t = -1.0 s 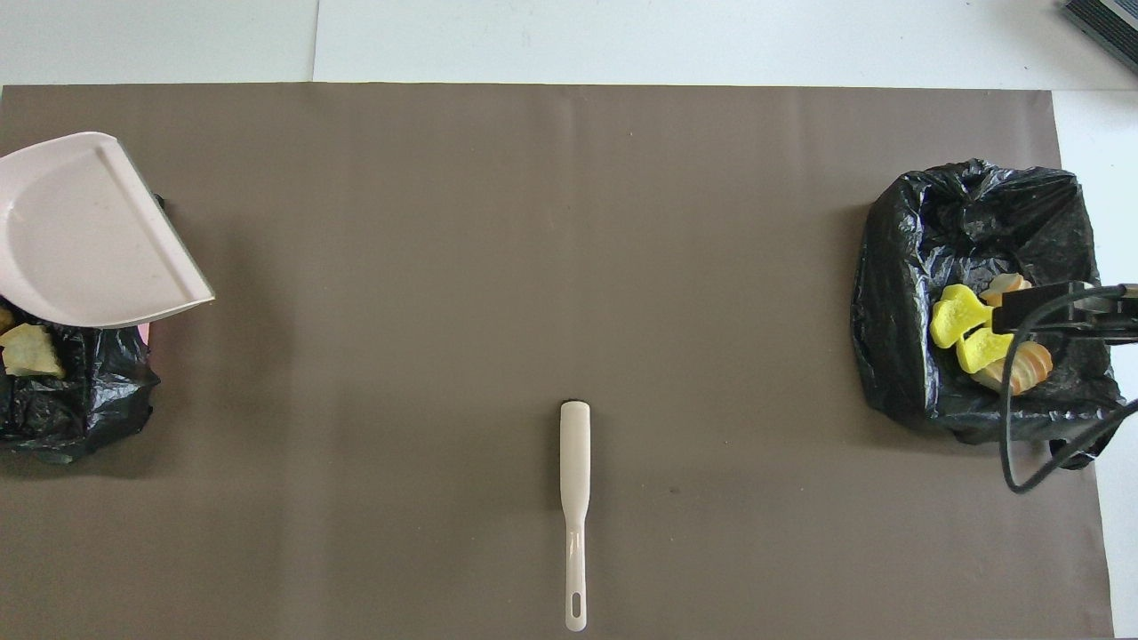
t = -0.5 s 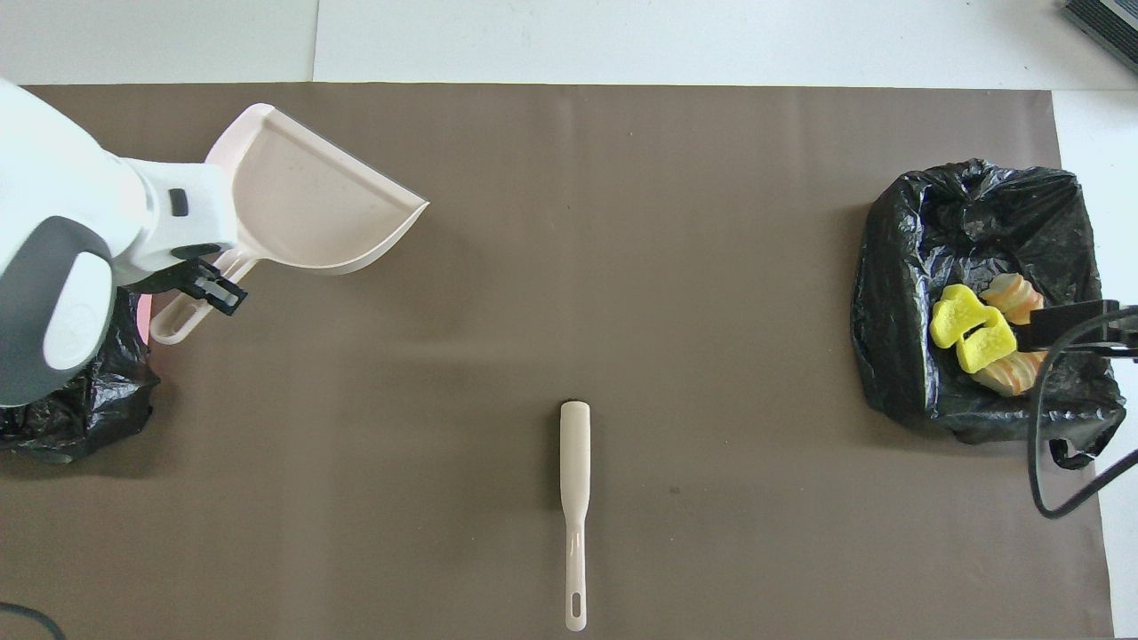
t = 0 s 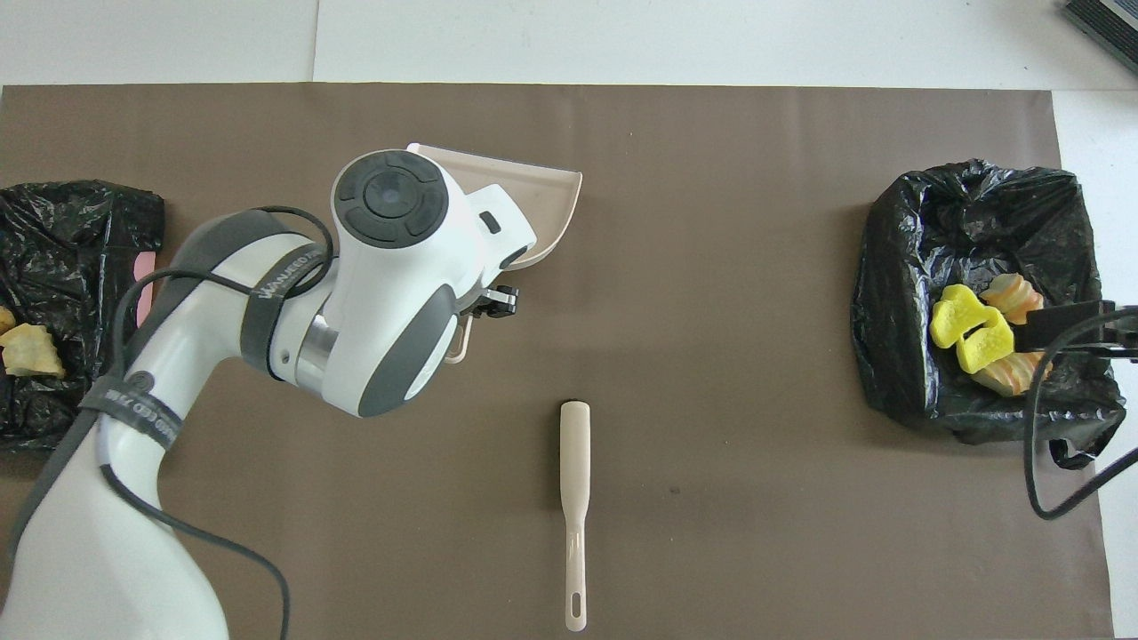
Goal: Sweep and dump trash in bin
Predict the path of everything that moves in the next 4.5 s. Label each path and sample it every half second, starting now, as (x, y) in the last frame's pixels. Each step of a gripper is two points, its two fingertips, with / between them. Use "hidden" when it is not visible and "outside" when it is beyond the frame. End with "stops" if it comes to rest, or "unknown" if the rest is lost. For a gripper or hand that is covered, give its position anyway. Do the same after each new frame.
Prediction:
pale pink dustpan: (487, 215) (542, 217) (572, 214) stops
robot's left gripper: (475, 306)/(450, 302) (573, 301)/(550, 301) (586, 289)/(561, 289) (595, 274)/(529, 272) (437, 265)/(356, 252) (243, 288)/(147, 266) (159, 305)/(53, 285) (126, 302)/(18, 288) (112, 301)/(4, 288) (124, 301)/(16, 286)
robot's right gripper: (1134, 346)/(1024, 337) (1134, 346)/(1024, 337) (1134, 346)/(1024, 337) outside/(1035, 336) (1120, 345)/(1012, 339) (1122, 345)/(1014, 338) (1113, 334)/(1009, 326) (1114, 318)/(1009, 310) stops

